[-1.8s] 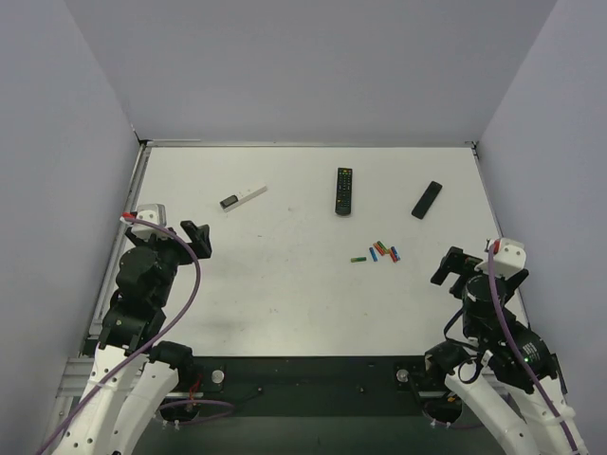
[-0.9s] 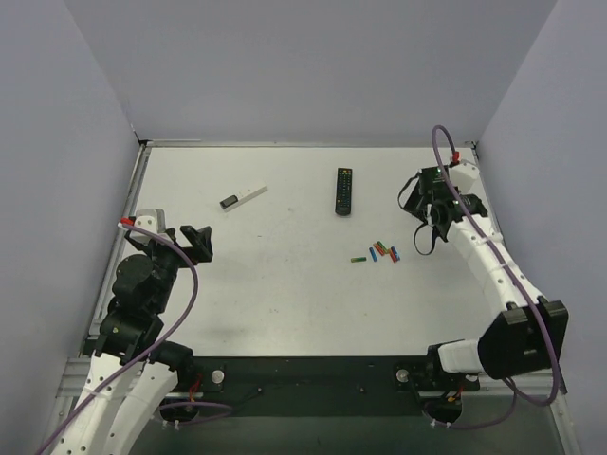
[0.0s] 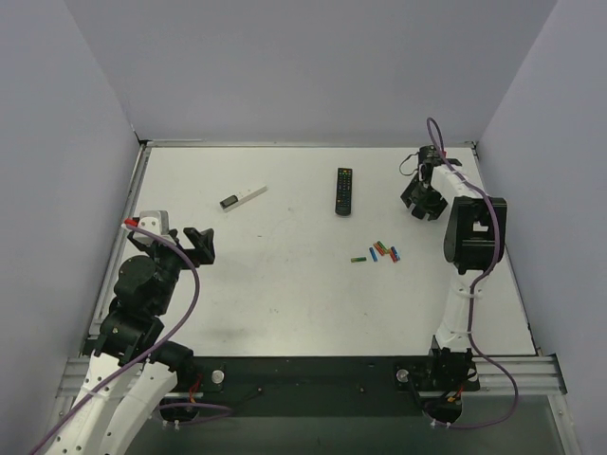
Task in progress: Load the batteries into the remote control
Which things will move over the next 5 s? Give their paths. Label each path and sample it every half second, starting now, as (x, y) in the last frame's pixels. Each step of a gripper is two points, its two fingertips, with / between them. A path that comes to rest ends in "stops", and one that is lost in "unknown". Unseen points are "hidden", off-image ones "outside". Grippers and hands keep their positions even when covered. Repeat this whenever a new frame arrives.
slim black remote control: (427, 200) (427, 200) (398, 196) (335, 209) (291, 229) (274, 237) (264, 237) (258, 238) (254, 239) (276, 227) (300, 215)
black battery cover: (421, 209) (421, 209) (394, 209) (337, 228) (297, 250) (284, 259) (276, 257) hidden hidden hidden (313, 235)
robot's left gripper: (175, 231)/(211, 229) (175, 231)/(211, 229) (186, 231)/(220, 232) (242, 226)/(261, 230) (266, 221)/(276, 227) (281, 226)/(285, 230) (269, 228)/(273, 225) (258, 237)/(264, 230) (254, 236)/(260, 229) (248, 234)/(258, 226) (249, 224)/(260, 228)
robot's right gripper: (411, 208)/(427, 218) (414, 209)/(421, 213) (400, 208)/(409, 213) (326, 231)/(334, 231) (291, 258)/(296, 255) (281, 265)/(285, 261) (281, 271)/(295, 252) (268, 279)/(283, 257) (268, 260)/(269, 259) (276, 254)/(278, 252) (307, 240)/(308, 239)

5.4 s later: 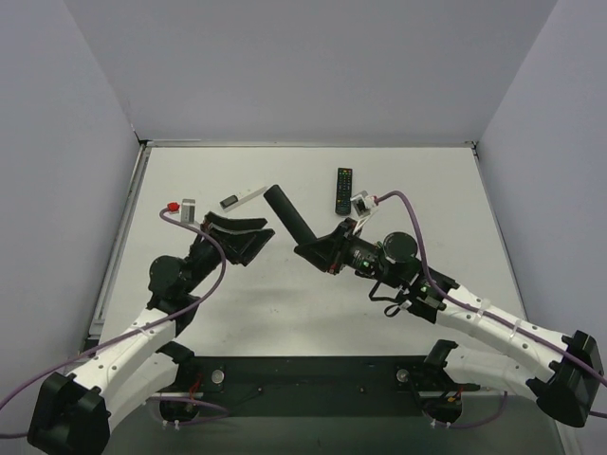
slim black remote control: (292, 219) (280, 224) (270, 227) (257, 228) (253, 240) (251, 247) (248, 245) (245, 243) (236, 237) (215, 224) (224, 232)
black battery cover: (306, 239) (297, 243) (289, 245) (274, 246) (268, 257) (265, 264) (263, 261) (260, 259) (260, 258) hidden hidden
robot's left gripper: (264, 220)/(271, 229) (278, 209)/(279, 218) (275, 212)/(275, 213) (259, 217)/(261, 216) (251, 239)/(255, 238) (250, 240)/(254, 238) (250, 240)/(253, 238) (244, 237)/(247, 235) (243, 236)/(246, 235) (212, 216)/(216, 213) (229, 223)/(232, 223)
robot's right gripper: (296, 247)/(297, 247) (283, 255)/(283, 255) (279, 253)/(280, 252) (286, 262)/(303, 248) (265, 263)/(280, 243) (254, 271)/(267, 254) (256, 267)/(262, 260) (253, 266)/(259, 259) (253, 267)/(259, 259) (284, 300)/(289, 293) (312, 278)/(320, 274)

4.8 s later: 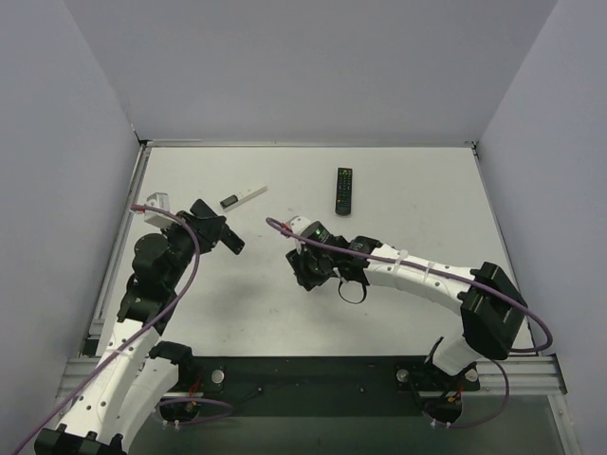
slim black remote control: (217, 227) (236, 241) (238, 242) (249, 239) (251, 245) (251, 248) stops
robot's left gripper: (218, 218)/(222, 217) (241, 233)/(245, 233) (243, 233)/(247, 234) (257, 234)/(260, 235) (259, 236)/(261, 237) (258, 241)/(261, 241) stops
robot's right gripper: (300, 282)/(307, 276) (319, 288)/(326, 284) (313, 287)/(338, 274) (344, 258)/(366, 253) (340, 260)/(361, 254) (338, 261)/(357, 254) (342, 262)/(358, 257) (349, 267)/(364, 259) (354, 267)/(363, 261) (352, 269)/(354, 268) (343, 281)/(344, 281)

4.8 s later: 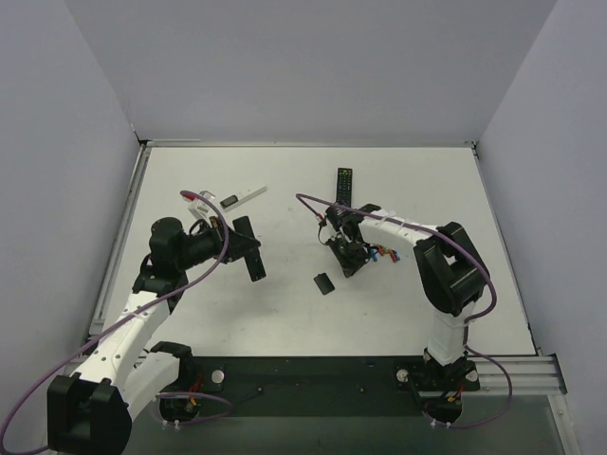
slim black remote control: (249, 248) (250, 255) (251, 259) (253, 260) (255, 260) (261, 266) stops
robot's left gripper: (256, 241)/(259, 241) (254, 254)/(257, 253) (256, 251)/(258, 250) (257, 252)/(259, 250) (260, 253)/(262, 252) (265, 258)/(267, 257) stops
robot's right gripper: (347, 276)/(347, 276) (339, 283)/(344, 281) (337, 279)/(341, 278) (338, 279)/(341, 278) (340, 280)/(342, 280) (342, 288)/(343, 288) (312, 285)/(313, 284) (296, 294)/(296, 293) (290, 292)/(291, 291) stops

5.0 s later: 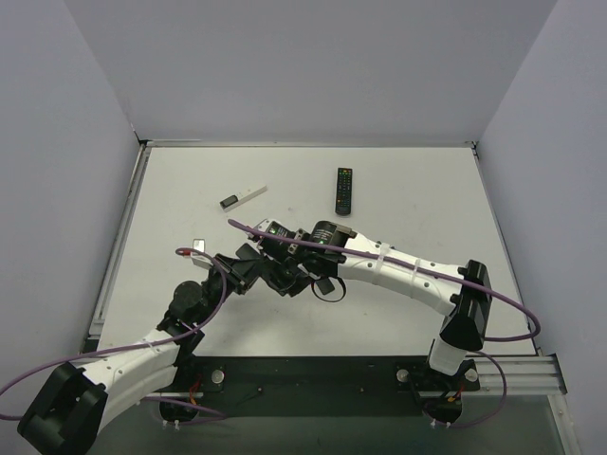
robot's left gripper: (268, 261)/(269, 259) (268, 265)/(269, 263) (268, 268)/(269, 266) (267, 269)/(268, 267) (267, 270)/(268, 267) (267, 270)/(268, 268) (267, 270)/(268, 267) (267, 271)/(268, 268) stops

